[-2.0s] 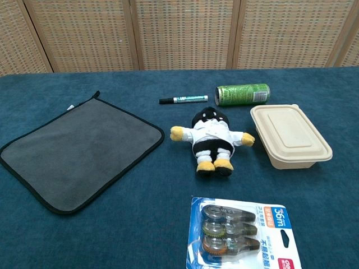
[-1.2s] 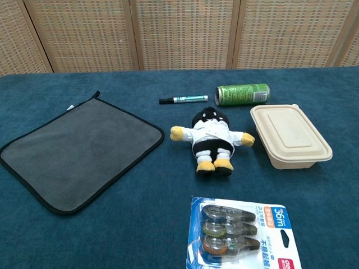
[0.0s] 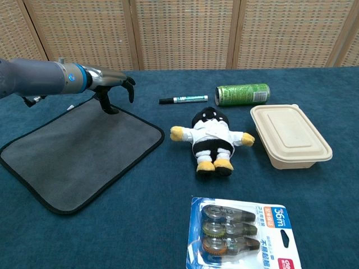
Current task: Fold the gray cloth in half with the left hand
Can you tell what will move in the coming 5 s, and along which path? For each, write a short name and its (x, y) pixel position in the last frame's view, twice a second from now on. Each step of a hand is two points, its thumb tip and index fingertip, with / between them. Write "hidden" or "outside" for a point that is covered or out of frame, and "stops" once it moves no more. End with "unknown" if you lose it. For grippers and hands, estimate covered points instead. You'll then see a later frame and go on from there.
gray and green cloth: (79, 152) (79, 152) (79, 152) (79, 152) (79, 152) (79, 152) (78, 152) (77, 153) (73, 156) (63, 161) (59, 164)
left robot hand: (118, 112)/(131, 102) (124, 121)/(136, 112) (125, 121)/(135, 113) (122, 119)/(130, 112) (122, 119)/(125, 113) (123, 119)/(125, 113) (120, 118)/(122, 113) (110, 118)/(112, 113) (86, 130)/(88, 125) (47, 150)/(53, 144) (25, 167)/(32, 160)

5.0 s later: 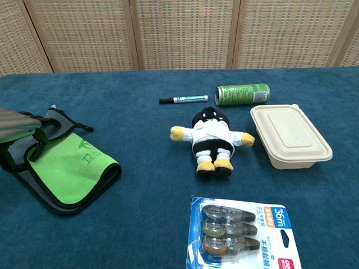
left robot hand: (25, 167)/(32, 160) (27, 175)/(34, 168) (20, 178)/(27, 171) (22, 173)/(40, 164) (16, 179)/(56, 138) (29, 122)/(62, 83) (55, 127)/(72, 114) (56, 129)/(64, 122) (55, 130)/(55, 125) (48, 126)/(48, 122) (27, 134)/(26, 129)

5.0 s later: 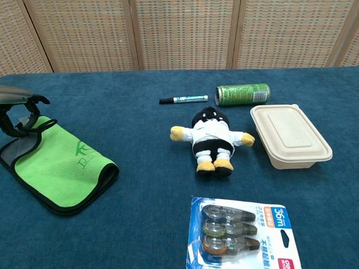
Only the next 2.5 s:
left robot hand: (27, 134)/(26, 129) (16, 140)/(16, 134) (8, 145)/(13, 133) (0, 149)/(26, 115) outside outside

